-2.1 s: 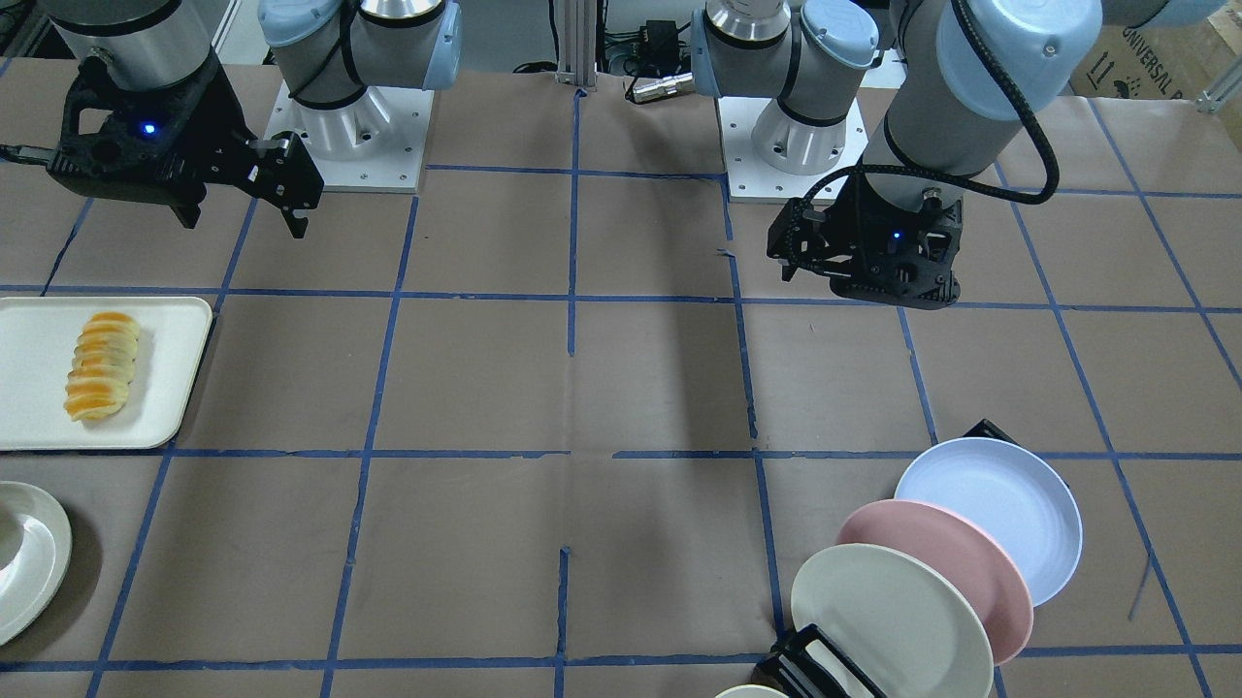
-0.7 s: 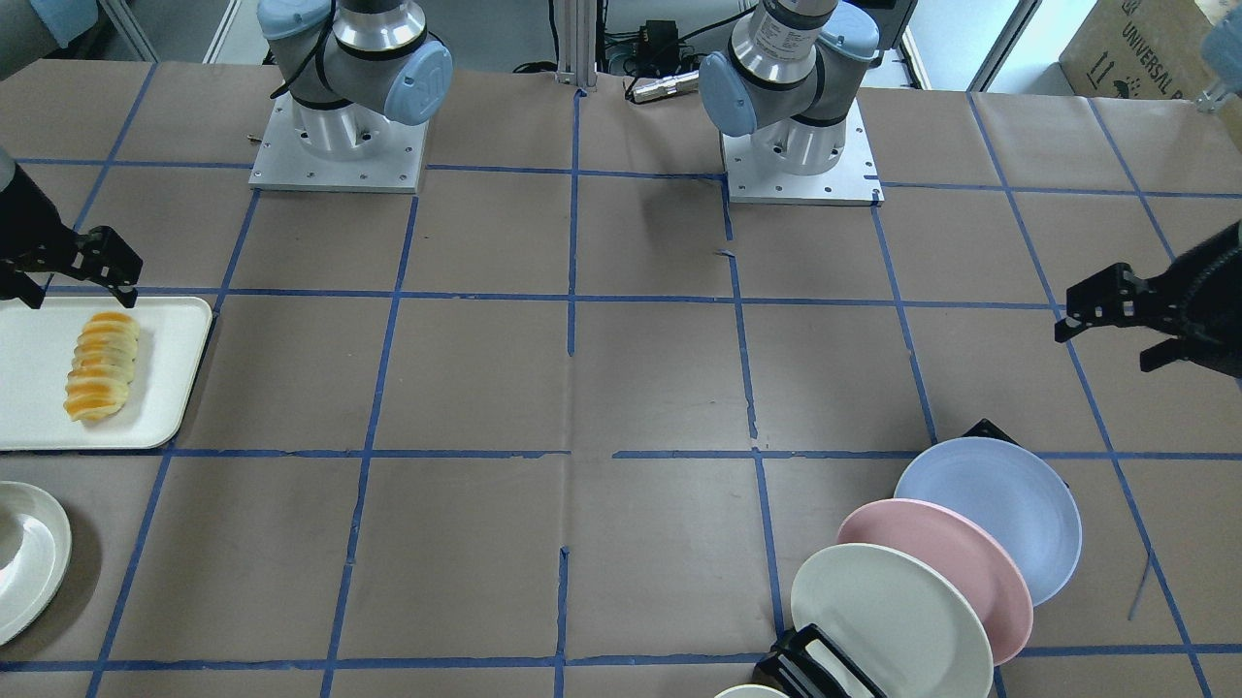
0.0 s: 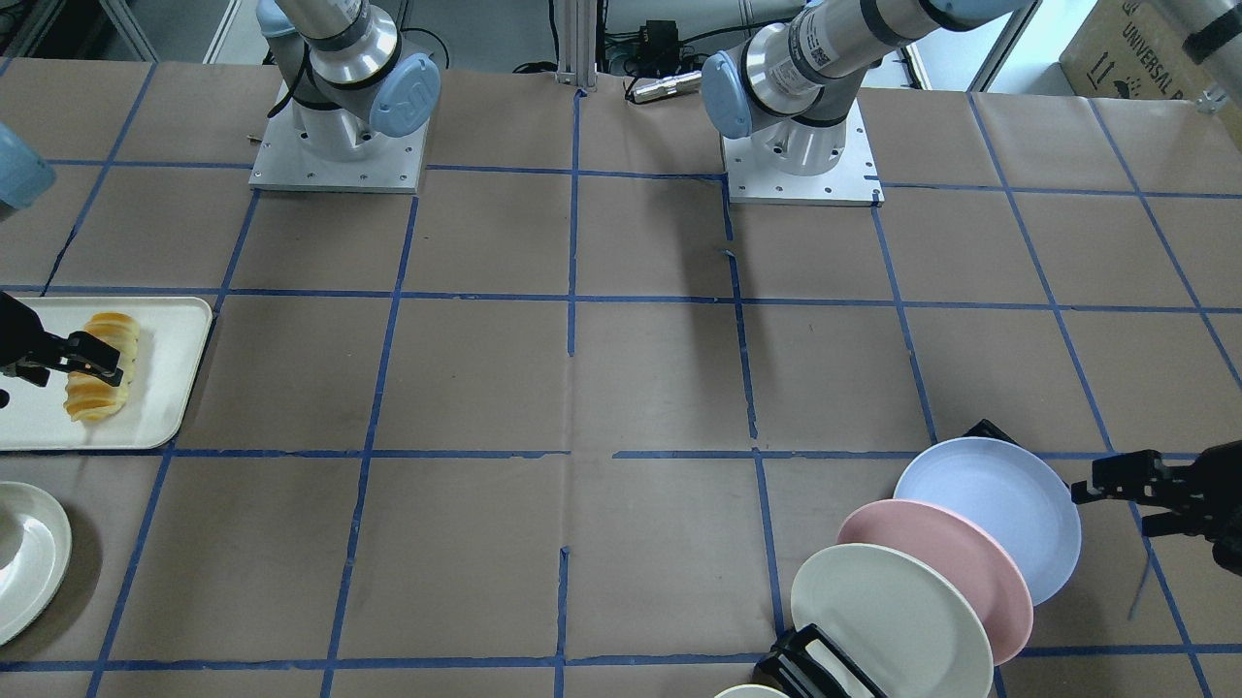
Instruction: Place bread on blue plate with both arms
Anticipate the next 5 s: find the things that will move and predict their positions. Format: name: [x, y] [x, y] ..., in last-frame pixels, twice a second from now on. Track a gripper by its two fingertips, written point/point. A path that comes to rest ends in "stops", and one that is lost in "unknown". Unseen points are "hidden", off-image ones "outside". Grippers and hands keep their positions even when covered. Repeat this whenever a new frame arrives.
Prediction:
ridged yellow bread roll: [103, 364] [106, 363] [88, 373] [56, 391] [23, 409] [151, 409] [279, 409] [320, 403] [361, 397] [399, 396] [434, 401]
light blue plate: [988, 522] [988, 522] [990, 516] [994, 506] [997, 496] [939, 409] [881, 322] [740, 317] [599, 313] [521, 320] [527, 344]
robot's left gripper: [1145, 524]/[1079, 493] [1109, 584]/[1048, 554] [1091, 581]/[1036, 555] [1061, 571]/[1046, 565] [1074, 539]/[1071, 538] [1097, 441]/[1094, 440] [966, 356]/[962, 356] [770, 305]/[766, 305] [644, 304]/[641, 304] [604, 331]/[584, 332] [685, 362]/[612, 354]
robot's right gripper: [117, 379]/[49, 379] [135, 380]/[70, 381] [135, 371]/[81, 374] [74, 383]/[60, 384] [25, 422]/[12, 424] [228, 434]/[215, 436] [288, 403]/[275, 406] [314, 391]/[301, 394] [335, 390]/[323, 393] [401, 387]/[390, 390] [411, 397]/[400, 400]

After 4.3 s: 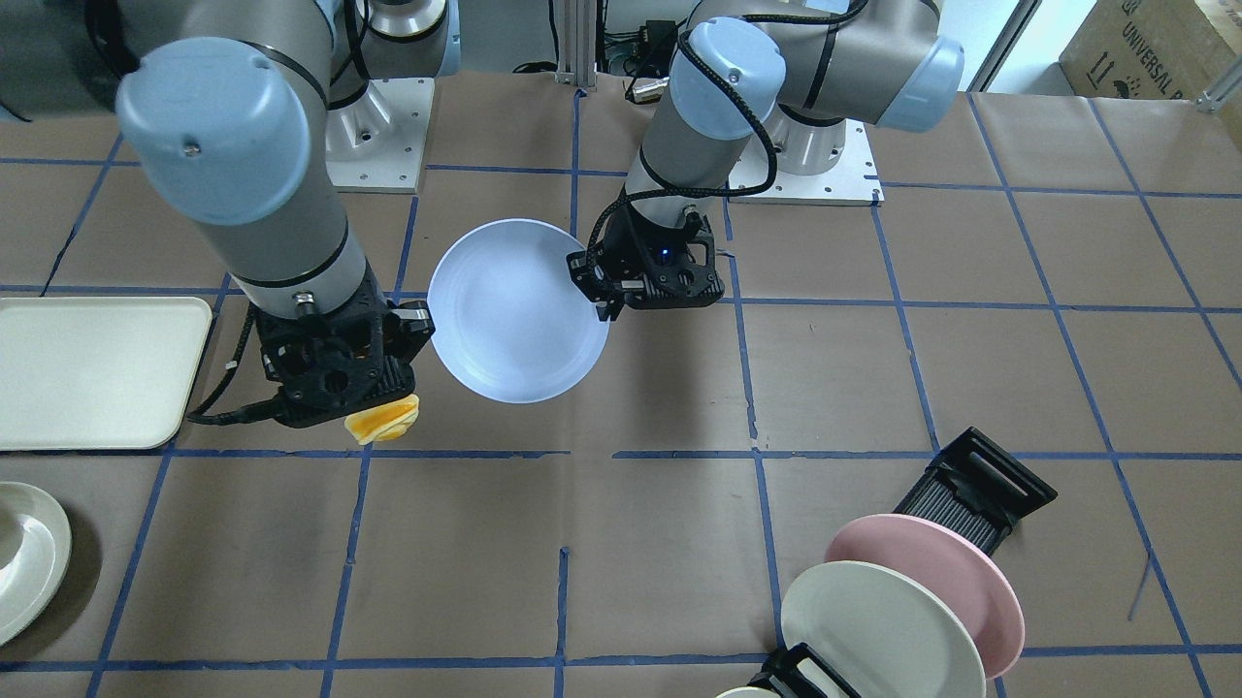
ridged yellow bread roll: [384, 394] [419, 399] [454, 404] [486, 405] [518, 405] [516, 393] [513, 380] stops
light blue plate: [518, 310] [524, 334] [530, 358] stops
robot's left gripper: [608, 317]/[604, 317] [629, 344]/[577, 343] [768, 381]/[693, 367] [851, 357]/[770, 344] [880, 333]/[794, 321] [883, 318]/[797, 306] [898, 304]/[810, 295] [913, 294]/[824, 287] stops
robot's right gripper: [382, 383]/[370, 387] [405, 394]/[395, 398] [434, 397]/[424, 400] [504, 409]/[495, 412] [521, 405]/[513, 408] [532, 389]/[524, 392] [528, 373]/[515, 378] [548, 364]/[497, 385] [513, 373]/[434, 397] [330, 385]/[221, 393] [316, 251]/[208, 260]

